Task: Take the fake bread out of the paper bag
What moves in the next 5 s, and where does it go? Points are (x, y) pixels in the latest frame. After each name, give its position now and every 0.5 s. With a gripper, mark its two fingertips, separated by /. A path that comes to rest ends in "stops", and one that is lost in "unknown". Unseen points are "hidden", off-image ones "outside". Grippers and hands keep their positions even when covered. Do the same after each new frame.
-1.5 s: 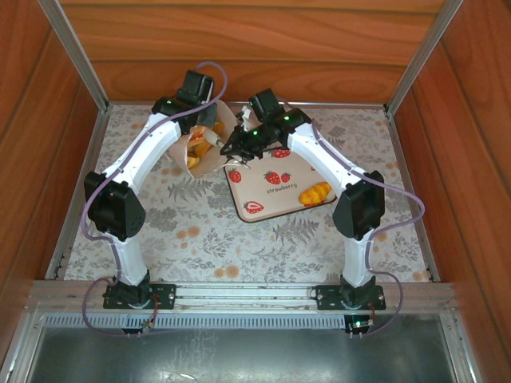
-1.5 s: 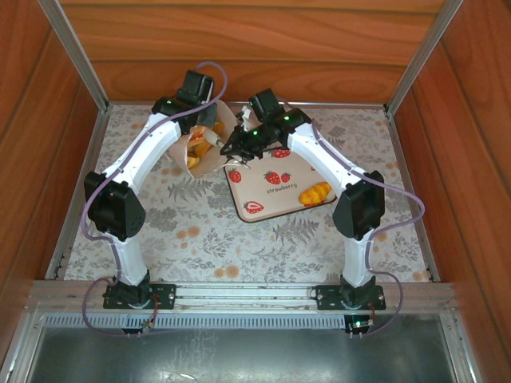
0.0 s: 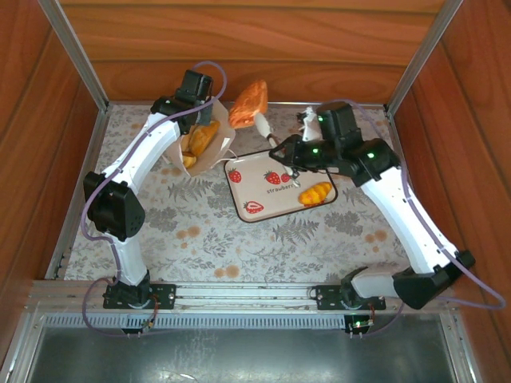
white-tipped tongs: (276, 148) (286, 158) (296, 168) (303, 176) (303, 176) (302, 176) (305, 175) (310, 175) (276, 151) (243, 149) (228, 149)
reddish flaky pastry: (249, 105) (264, 121) (279, 138) (291, 152) (290, 153) (289, 155) (289, 156) stops
robot's right gripper: (271, 154)/(276, 156) (298, 174)/(303, 178) (293, 175)/(297, 180) (296, 177)/(299, 183) (294, 179)/(297, 184) (295, 177)/(299, 184) (296, 178)/(302, 188) (302, 180)/(308, 189) (274, 152)/(282, 158) (236, 155)/(245, 159) (223, 153)/(231, 157)

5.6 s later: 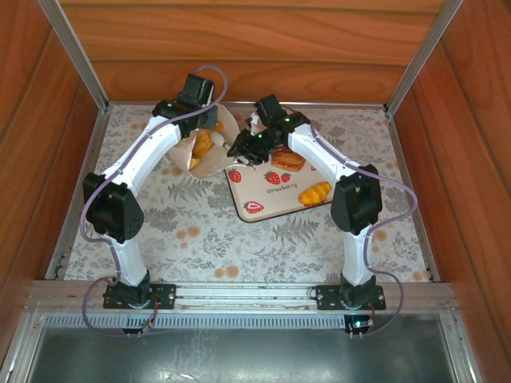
white-tipped tongs: (232, 149) (230, 145) (228, 142) (232, 141) (237, 139) (247, 145) (268, 139) (298, 145) (318, 167) (317, 183) (316, 188)
oval bread loaf: (207, 140) (207, 140) (207, 139) (208, 134) (210, 128) (221, 130) (239, 115) (272, 113) (296, 135) (295, 155) (293, 161)
robot's right gripper: (229, 155)/(238, 160) (226, 149)/(236, 155) (225, 147)/(232, 152) (226, 147)/(232, 151) (230, 142)/(235, 146) (242, 149)/(248, 153) (261, 144)/(265, 148) (293, 145)/(297, 148) (310, 170)/(315, 175) (311, 187)/(315, 192) (309, 188)/(312, 193)

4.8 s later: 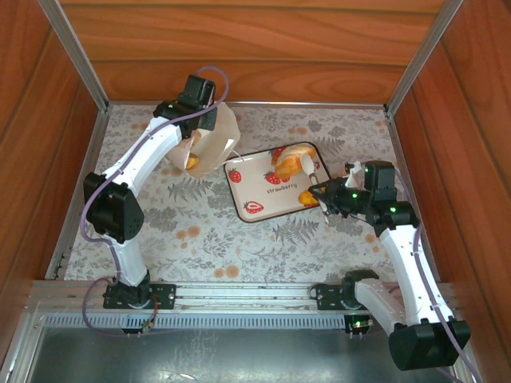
white-tipped tongs: (316, 188) (315, 188) (312, 189) (311, 192) (315, 195) (320, 195) (324, 190) (327, 184) (327, 196) (327, 207) (321, 210)
oval bread loaf: (294, 161) (292, 161) (288, 165) (287, 172) (290, 177) (295, 178) (300, 177) (307, 178) stops
robot's right gripper: (309, 189)/(313, 194) (308, 189)/(312, 193) (307, 191)/(310, 196) (303, 195)/(307, 200) (309, 197)/(313, 202) (316, 201)/(322, 205) (318, 195)/(325, 200) (322, 190)/(331, 197) (325, 184)/(334, 190) (325, 204)/(330, 209) (312, 214)/(317, 218)

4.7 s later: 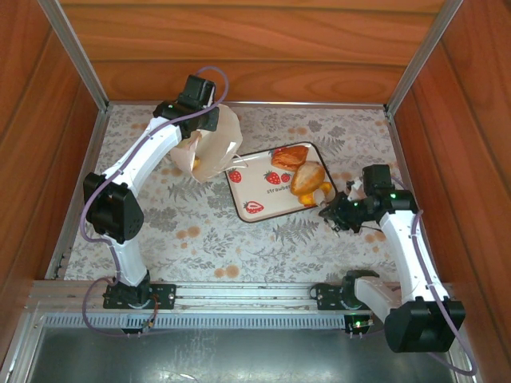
white-tipped tongs: (327, 211) (316, 209) (308, 207) (306, 206) (307, 199) (291, 178) (255, 153) (220, 149) (214, 144) (210, 145) (213, 153)
robot's right gripper: (320, 214)/(324, 218) (308, 212)/(312, 216) (301, 209)/(306, 213) (299, 208)/(304, 212) (300, 207)/(306, 212) (292, 179)/(297, 183) (248, 160)/(255, 164) (217, 154)/(227, 158) (210, 147)/(223, 153) (207, 149)/(218, 154) (212, 159)/(223, 165)

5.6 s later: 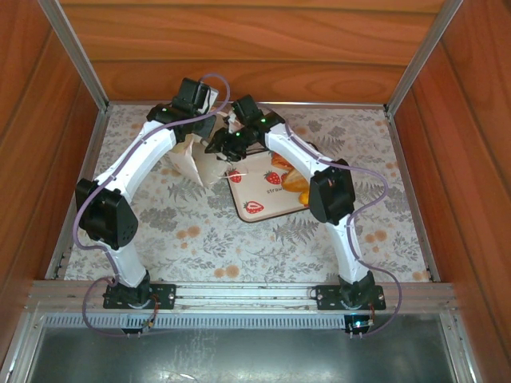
white-tipped tongs: (210, 147) (208, 147) (208, 148) (216, 148) (224, 149) (232, 150) (240, 152) (248, 154) (263, 163) (279, 175) (282, 182)
long baguette: hidden hidden hidden hidden hidden (207, 133) (213, 131) (220, 129) (237, 141) (256, 158) (263, 172)
robot's left gripper: (203, 120)/(204, 120) (204, 120)/(205, 120) (204, 120)/(204, 120) (204, 119)/(204, 119) (201, 116)/(201, 117) (200, 115)/(200, 116) (199, 114)/(200, 115) (197, 113)/(197, 113) (197, 113)/(197, 113) (197, 113)/(198, 113) (188, 110)/(188, 110)
robot's right gripper: (207, 151)/(218, 157) (205, 151)/(216, 158) (206, 153)/(208, 155) (214, 157)/(219, 159) (224, 156)/(229, 158) (230, 155)/(235, 156) (229, 160)/(234, 161) (241, 162)/(246, 163) (278, 162)/(284, 163) (291, 181)/(298, 181) (284, 190)/(291, 189)

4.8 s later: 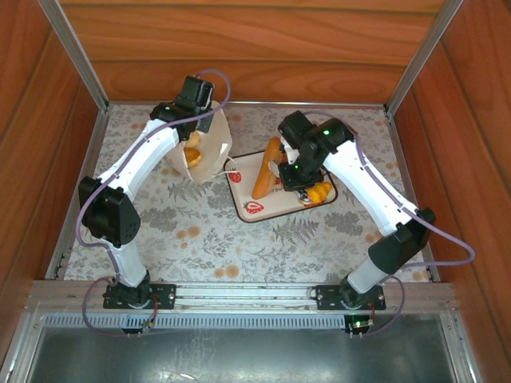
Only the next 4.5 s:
paper bag: (198, 144) (188, 139) (183, 142) (183, 143) (183, 144) (183, 144) (184, 145) (187, 147) (192, 149) (195, 151)
white-tipped tongs: (288, 182) (274, 182) (268, 182) (260, 185) (256, 185) (250, 182) (260, 173) (252, 161) (229, 160) (217, 164)
long baguette: (267, 168) (257, 180) (255, 184) (247, 187) (243, 192) stops
small golden bun: (191, 156) (181, 153) (177, 159) (178, 159) (178, 160) (179, 160) (179, 160) (182, 160) (186, 161) (188, 162)
small pale roll: (192, 140) (180, 137) (177, 141) (178, 141) (179, 141) (179, 142) (180, 142) (184, 142) (189, 144) (192, 146)
robot's left gripper: (195, 112)/(196, 112) (178, 109)/(178, 109) (178, 111)/(179, 111) (179, 111)/(180, 111) (180, 111)/(181, 111) (181, 111)/(182, 112) (182, 112)/(183, 112) (187, 113)/(187, 113) (197, 118)/(198, 118) (198, 119)/(198, 119)
robot's right gripper: (287, 189)/(293, 188) (275, 191)/(281, 189) (272, 192)/(278, 189) (261, 195)/(271, 189) (256, 196)/(267, 190) (248, 191)/(263, 184) (258, 185)/(272, 181) (251, 165)/(262, 164) (224, 172)/(234, 172) (214, 174)/(226, 175)

